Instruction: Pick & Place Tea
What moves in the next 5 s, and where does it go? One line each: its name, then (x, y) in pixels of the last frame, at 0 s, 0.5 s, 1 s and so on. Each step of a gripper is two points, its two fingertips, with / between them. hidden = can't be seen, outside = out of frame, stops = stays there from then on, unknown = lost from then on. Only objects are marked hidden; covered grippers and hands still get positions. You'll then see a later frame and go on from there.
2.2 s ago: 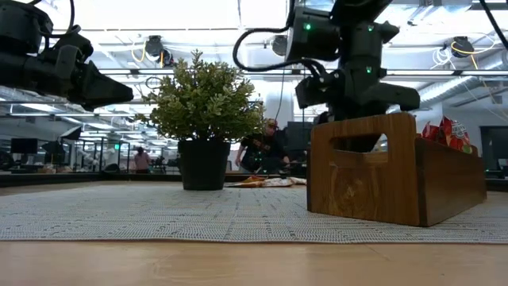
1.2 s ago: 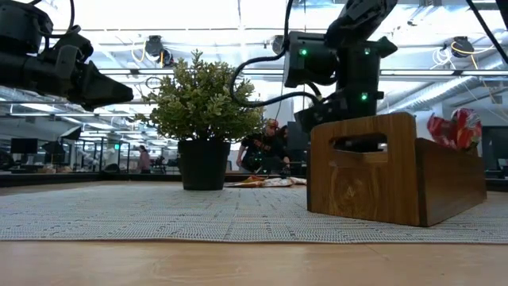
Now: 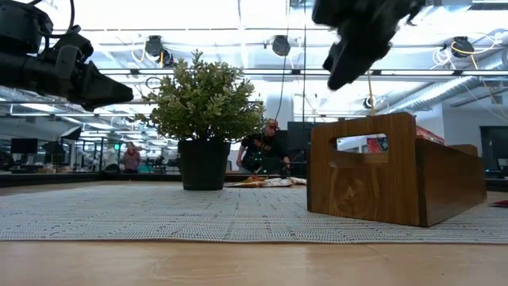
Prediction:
red printed tea packet: (408, 145) (408, 145) (409, 146) (411, 139) (421, 128) (433, 135) (432, 146) (429, 147) (420, 139) (422, 135) (427, 133)
red and black tea packet: hidden hidden hidden hidden (433, 132) (444, 138) (442, 147) (445, 146) (445, 139) (455, 139) (467, 142)
robot's right gripper: (330, 87)/(330, 88) (405, 117)/(381, 126) (427, 137)/(400, 144) (412, 139)/(409, 139) (407, 99)/(407, 99) (422, 116)/(422, 116) (426, 140)/(426, 140) (436, 136)/(423, 136) (423, 98)/(403, 100) (400, 101)/(386, 101) (415, 117)/(400, 119)

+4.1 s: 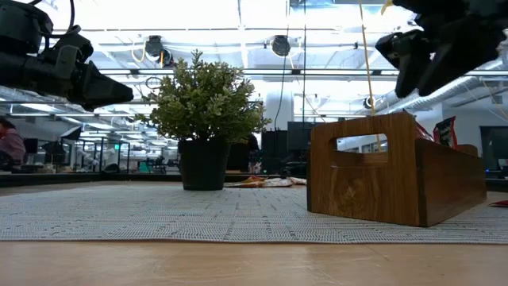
red printed tea packet: (418, 137) (423, 135) (428, 132) (432, 130) (431, 129) (429, 127) (428, 130) (426, 133) (421, 137) (418, 140) (418, 141)
red and black tea packet: (445, 137) (457, 140) (469, 142) (477, 144) (470, 142) (464, 141) stops
robot's right gripper: (414, 96)/(397, 97) (404, 102)/(390, 104) (418, 120)/(405, 122) (406, 115)/(406, 115) (401, 103)/(401, 103) (412, 107)/(412, 107) (411, 124)/(411, 124) (407, 115)/(403, 116) (409, 86)/(392, 90) (462, 100)/(460, 100) (461, 148)/(461, 148)

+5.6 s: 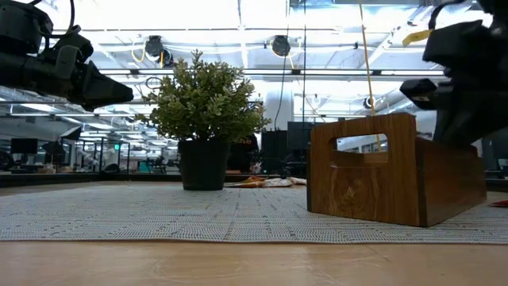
red tea packet: (505, 204) (505, 204) (505, 204) (506, 205) hidden (449, 86) (442, 137) (441, 143) (440, 141) (435, 137) (433, 137)
robot's right gripper: (434, 155)/(434, 155) (474, 110)/(472, 111) outside outside outside (446, 95)/(445, 95) (438, 143)/(438, 143) (446, 149)/(433, 142) (446, 148)/(431, 140) (439, 146)/(425, 137) (445, 154)/(431, 146)

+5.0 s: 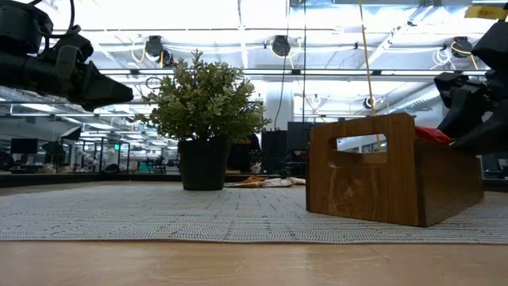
robot's right gripper: (445, 154)/(431, 146) (444, 140)/(426, 132) (441, 127)/(423, 120) (432, 129)/(417, 120) (436, 142)/(422, 131) (433, 139)/(421, 129) (436, 147)/(423, 137) (440, 136)/(416, 121) (443, 139)/(419, 126) (436, 90)/(413, 89) (428, 41)/(398, 47)

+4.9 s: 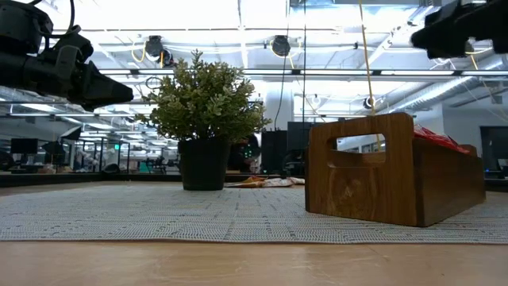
red tea packet: (437, 139) (437, 139) (437, 140) (440, 139) (443, 139) (446, 138) (445, 138) (445, 138) (439, 143) (421, 145) (423, 140)
red printed tea packet: (411, 145) (411, 145) (411, 145) (410, 145) (409, 145) (408, 145) (408, 145) (408, 145) (406, 145) (399, 146) (397, 145)
robot's right gripper: (443, 30)/(408, 41) (437, 99)/(412, 108) (442, 140)/(441, 140) (457, 153)/(457, 153) (457, 154)/(457, 154) (480, 159)/(480, 159) (480, 158)/(480, 158) (456, 138)/(456, 138) (447, 149)/(447, 149) (444, 159)/(444, 159) (444, 155)/(444, 155)

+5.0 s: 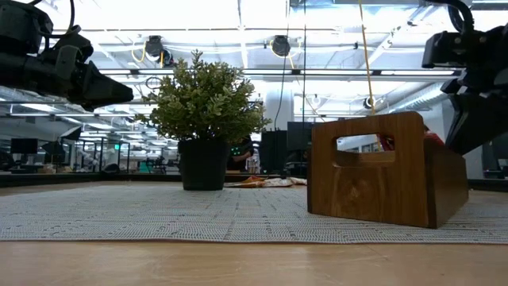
red tea packet: (423, 140) (429, 135) (433, 135) (433, 135) (456, 150) (497, 180) (506, 191) (506, 191) hidden hidden hidden
robot's right gripper: (444, 155)/(444, 155) (442, 141)/(442, 141) (410, 91)/(410, 91) (330, 109)/(330, 109) (360, 181)/(341, 176) (356, 180)/(338, 176) (390, 90)/(370, 111) outside/(498, 94) outside outside outside

